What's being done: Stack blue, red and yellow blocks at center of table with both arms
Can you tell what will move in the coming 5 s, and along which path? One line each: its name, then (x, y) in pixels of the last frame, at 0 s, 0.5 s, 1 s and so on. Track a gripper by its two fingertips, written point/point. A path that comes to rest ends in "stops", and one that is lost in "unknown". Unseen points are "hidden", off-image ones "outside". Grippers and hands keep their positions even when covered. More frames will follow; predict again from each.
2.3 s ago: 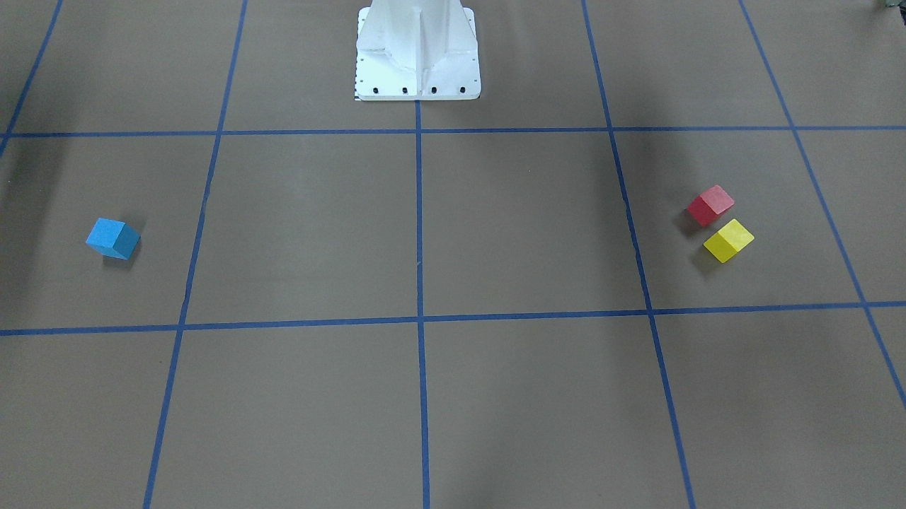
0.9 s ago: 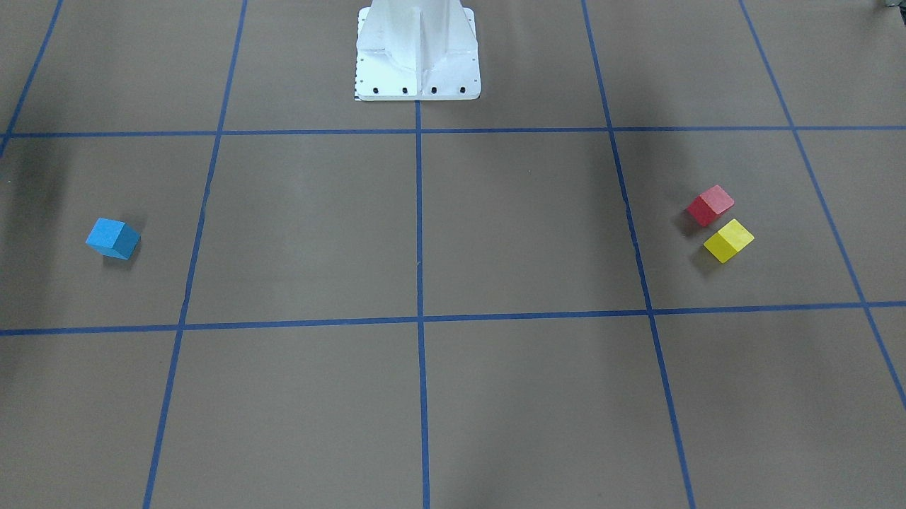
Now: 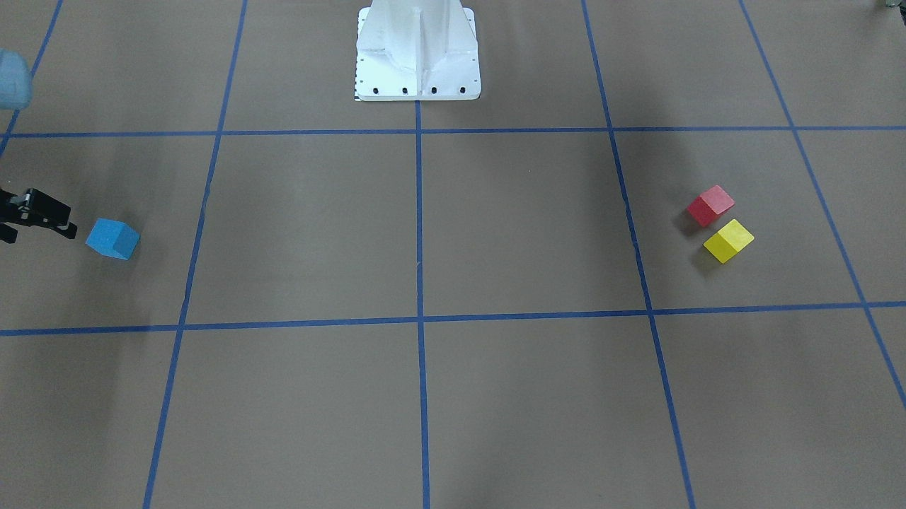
blue block: (113, 239) (113, 239) (113, 239) (115, 239) (122, 239) (168, 254) (265, 273) (362, 265) (417, 263) (424, 265) (428, 266)
robot's right gripper: (78, 235)/(24, 239) (124, 237)/(73, 236) (125, 241)/(74, 238) (132, 241)/(83, 238) (134, 242)/(106, 241) (160, 245)/(131, 247) (303, 282)/(271, 285) (406, 270)/(375, 274) (436, 259)/(407, 262) (441, 261)/(413, 263) (455, 260)/(404, 263)

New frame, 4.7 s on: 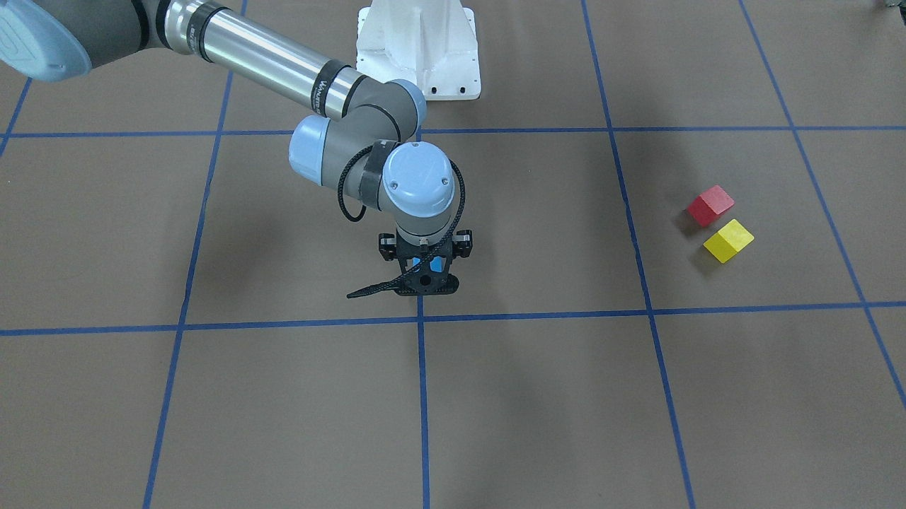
red block: (711, 205) (711, 205) (711, 205) (711, 205) (711, 205) (711, 205) (711, 204) (709, 204) (614, 198) (523, 197) (468, 225)
robot's left gripper: outside outside (877, 185)/(824, 191) (787, 179)/(745, 192) (740, 179)/(701, 195) (731, 188)/(693, 203) (727, 199)/(691, 213) (718, 200)/(695, 207) (667, 185)/(640, 192) (529, 194)/(498, 198) (450, 230)/(418, 233)
robot's right gripper: (448, 260)/(410, 262) (451, 264)/(398, 267) (346, 294)/(286, 300) (197, 318)/(131, 332) (110, 314)/(42, 331) (102, 311)/(35, 328) stops

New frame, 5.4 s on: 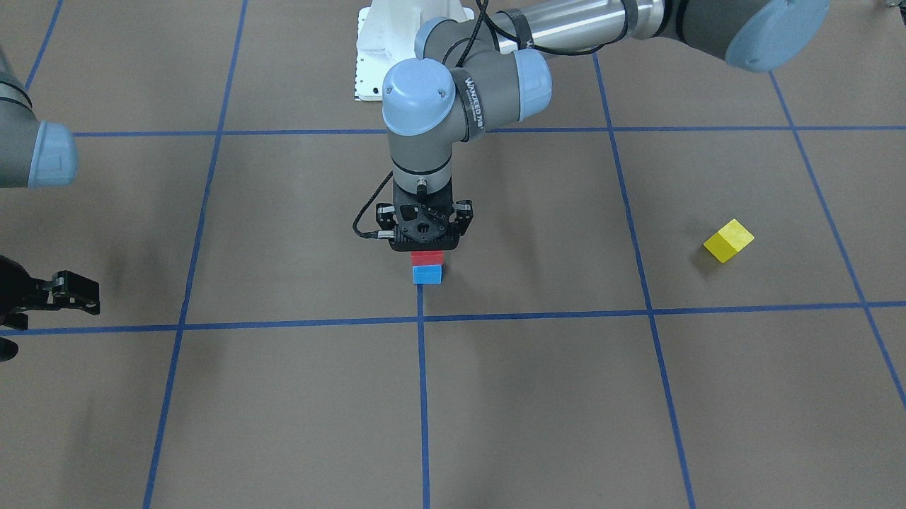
robot's left gripper: (442, 248)/(411, 248) (443, 250)/(412, 249) (444, 252)/(413, 251) (444, 253)/(413, 252) (443, 255)/(412, 254) (442, 257)/(408, 255) (452, 259)/(398, 256) (526, 249)/(469, 248) (685, 218)/(630, 225) (759, 210)/(711, 220) (765, 224)/(721, 236)

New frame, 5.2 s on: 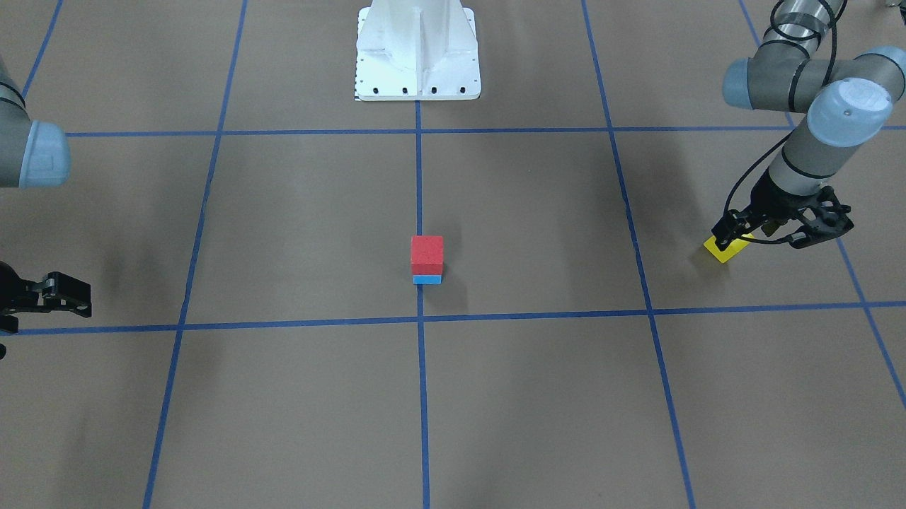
yellow block: (729, 240) (729, 240) (729, 240) (728, 237) (701, 236) (588, 240) (475, 244) hidden hidden hidden hidden
robot's left gripper: (763, 234)/(720, 247) (761, 239)/(719, 251) (754, 237)/(712, 250) (742, 241)/(714, 248) (726, 233)/(699, 239) (618, 231)/(586, 235) (482, 248)/(448, 249) (449, 244)/(417, 242) stops

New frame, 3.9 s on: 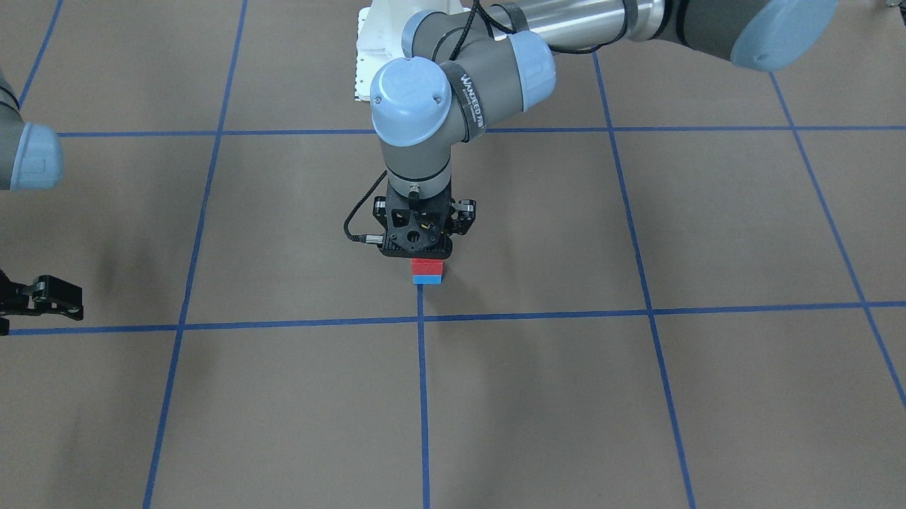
robot's left gripper: (444, 242)/(413, 240) (446, 242)/(414, 241) (443, 241)/(412, 239) (453, 239)/(398, 235) (463, 244)/(405, 241) (633, 223)/(567, 218) (874, 210)/(803, 203) outside outside outside outside
robot's right gripper: (79, 314)/(11, 329) (79, 314)/(11, 329) (78, 315)/(10, 329) (78, 315)/(10, 329) (75, 315)/(6, 330) (61, 321)/outside outside outside outside outside outside

